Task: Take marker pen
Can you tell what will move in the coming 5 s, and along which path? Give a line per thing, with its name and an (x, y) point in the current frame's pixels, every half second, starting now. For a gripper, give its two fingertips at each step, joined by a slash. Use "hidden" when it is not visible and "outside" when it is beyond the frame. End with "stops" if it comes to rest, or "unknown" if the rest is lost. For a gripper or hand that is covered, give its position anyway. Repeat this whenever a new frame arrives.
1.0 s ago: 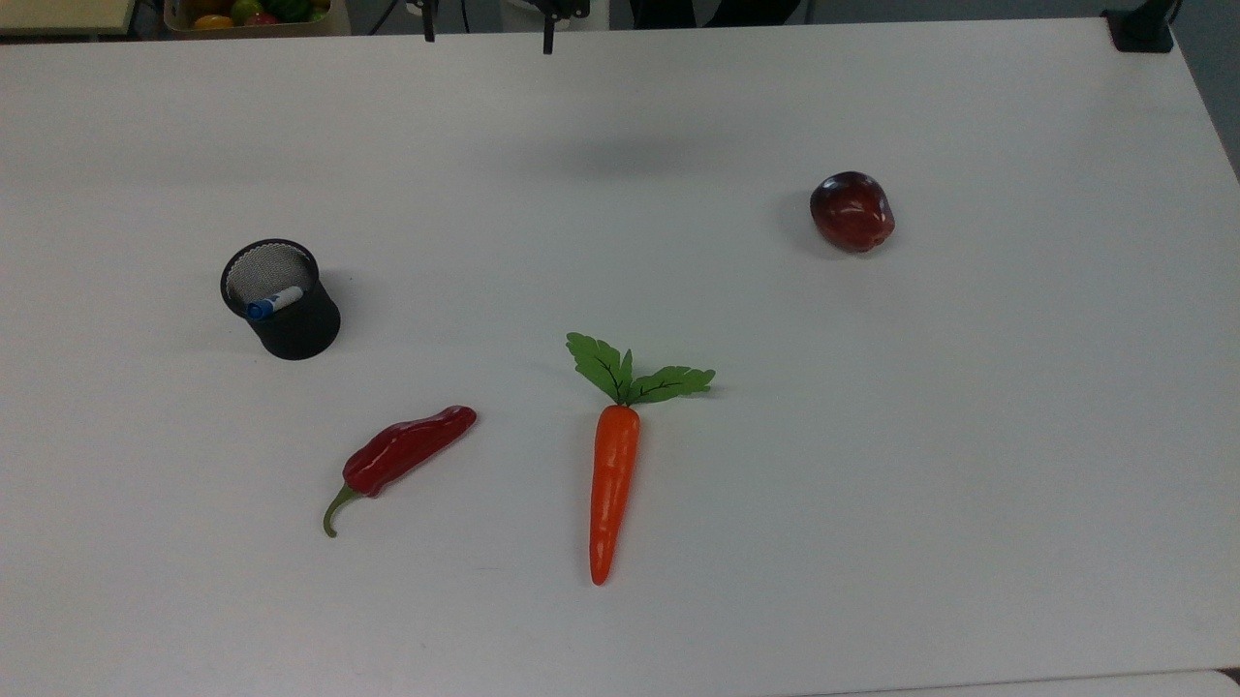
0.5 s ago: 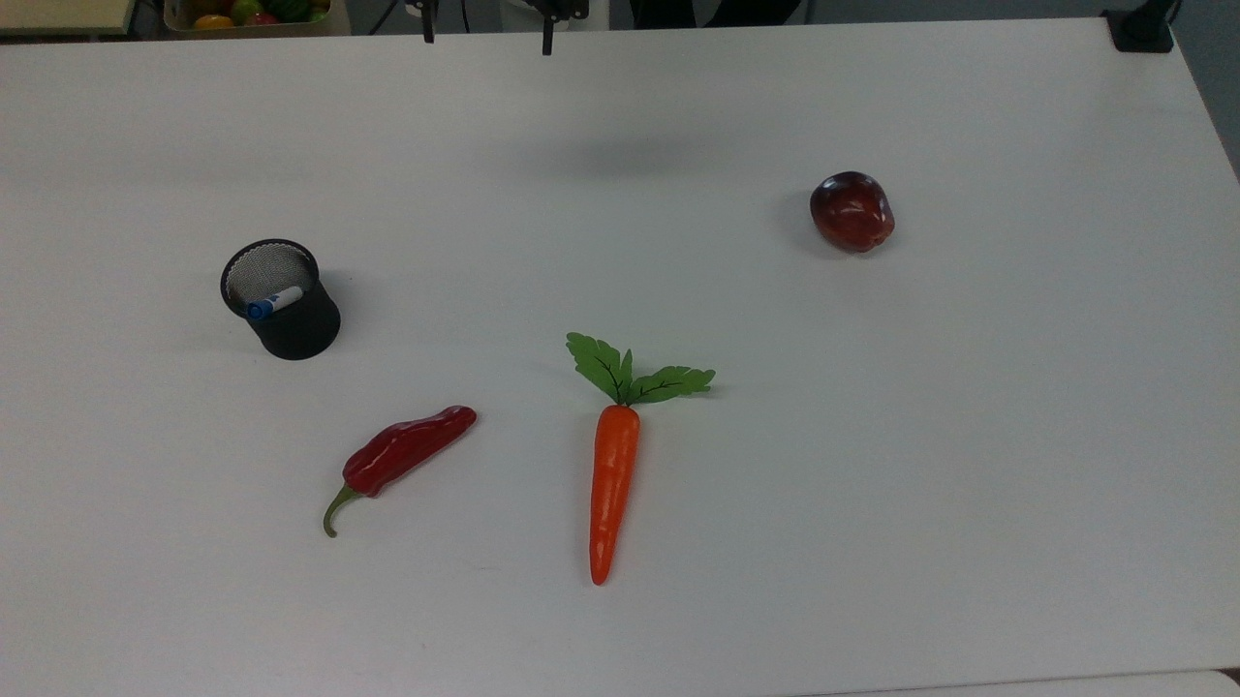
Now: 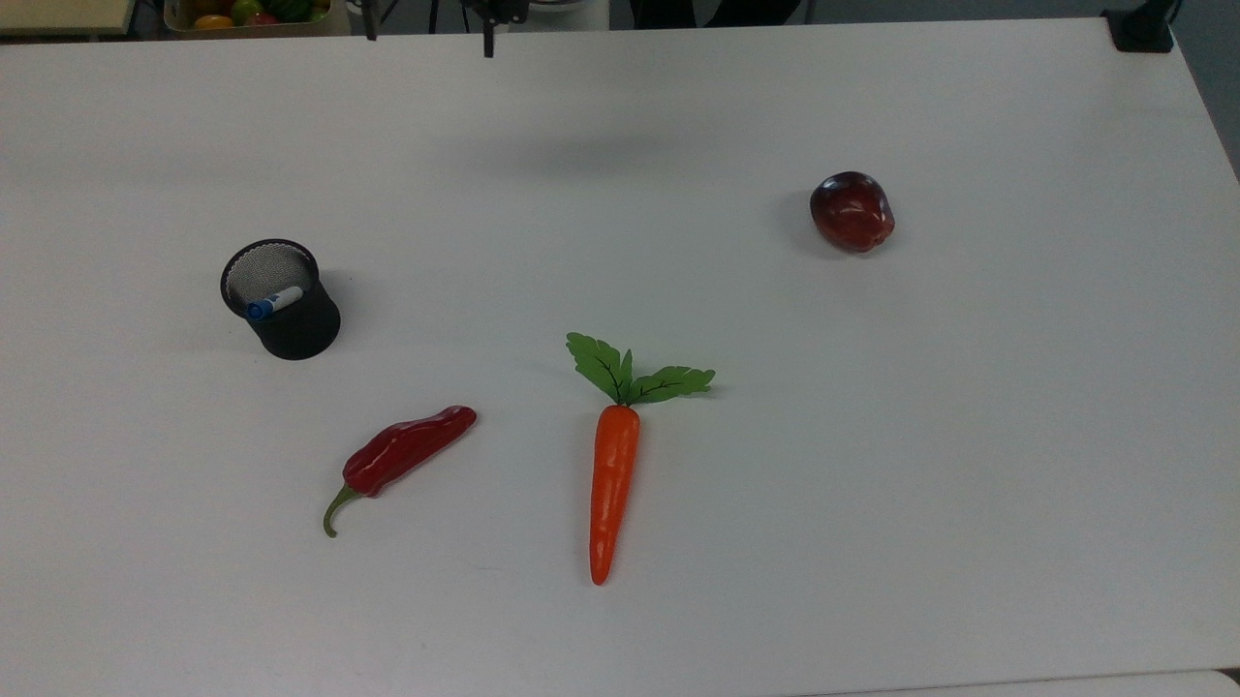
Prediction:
white marker with blue cap: (277, 302) (277, 302) (277, 302) (277, 302) (277, 302) (275, 304) (273, 304) (221, 269) (226, 224) (327, 194) (502, 179)
gripper: (378, 35)/(483, 50) (225, 88)/(329, 111) (179, 211)/(281, 223) (204, 290)/(282, 295) (237, 317)/(273, 319) (247, 320)/(270, 322) (248, 320)/(266, 321) (190, 277)/(210, 279) (160, 219)/(181, 222) (294, 199)/(314, 201) (495, 188)/(513, 189)

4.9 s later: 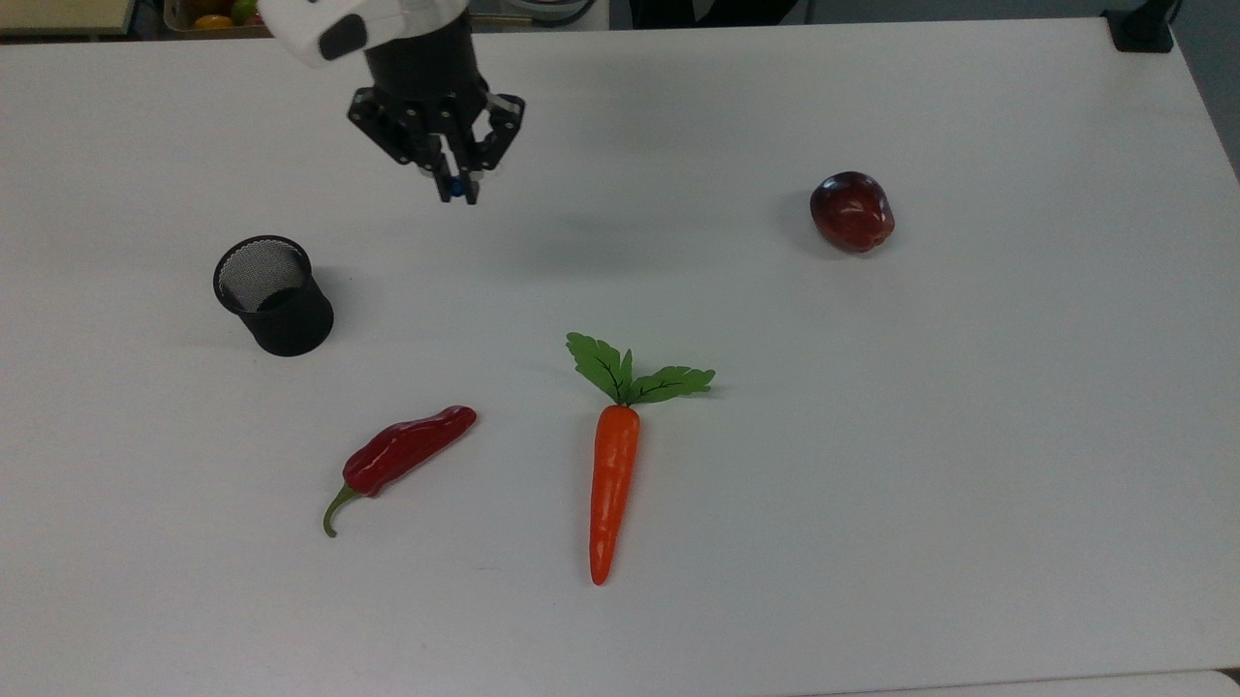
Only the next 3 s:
white marker with blue cap: (469, 186) (593, 165) (601, 214) (599, 243) (593, 246) (594, 246) (605, 245)
gripper: (452, 195)/(471, 196) (586, 176)/(603, 176) (595, 237)/(612, 237) (590, 264)/(609, 264) (555, 260)/(632, 262) (551, 256)/(638, 257) (490, 118)/(589, 120)

